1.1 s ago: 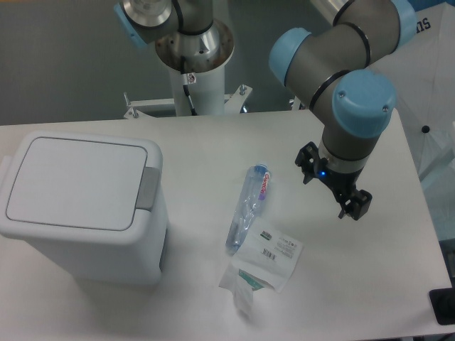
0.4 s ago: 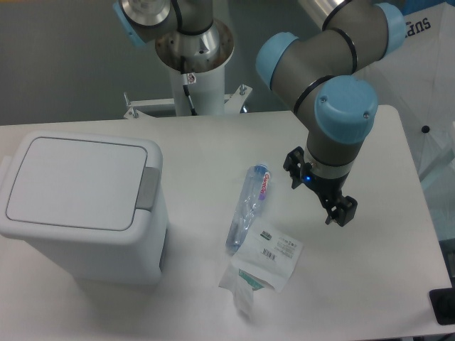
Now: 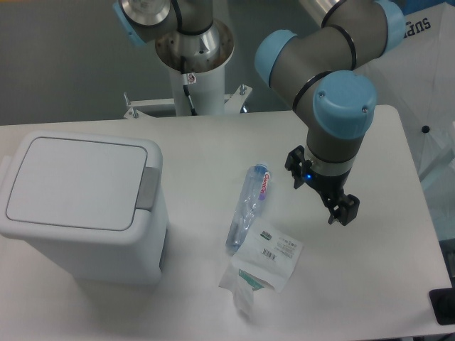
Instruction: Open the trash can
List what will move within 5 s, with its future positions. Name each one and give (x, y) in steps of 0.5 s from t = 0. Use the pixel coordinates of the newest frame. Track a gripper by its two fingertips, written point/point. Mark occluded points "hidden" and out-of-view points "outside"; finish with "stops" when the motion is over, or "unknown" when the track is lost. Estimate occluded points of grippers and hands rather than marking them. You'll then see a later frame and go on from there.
gripper: (334, 225)/(300, 193) (323, 210)/(286, 182) (292, 200)/(252, 180) (291, 189)/(246, 174) (281, 178)/(232, 162) (253, 185)/(202, 173) (228, 203)/(174, 195) (215, 213)/(162, 205) (197, 210)/(144, 201) (199, 212)/(146, 203) (201, 211)/(149, 202)

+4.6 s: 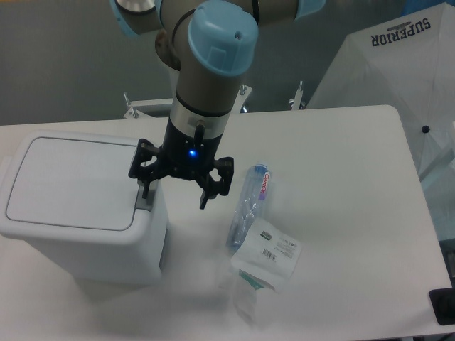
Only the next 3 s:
white trash can lid: (77, 183) (77, 183) (77, 183) (36, 162) (16, 151) stops
gripper: (200, 213)/(146, 203) (202, 212)/(149, 203) (202, 212)/(150, 204) (203, 213)/(150, 204) (203, 212)/(150, 204) (244, 207)/(189, 200) (297, 199)/(244, 193)

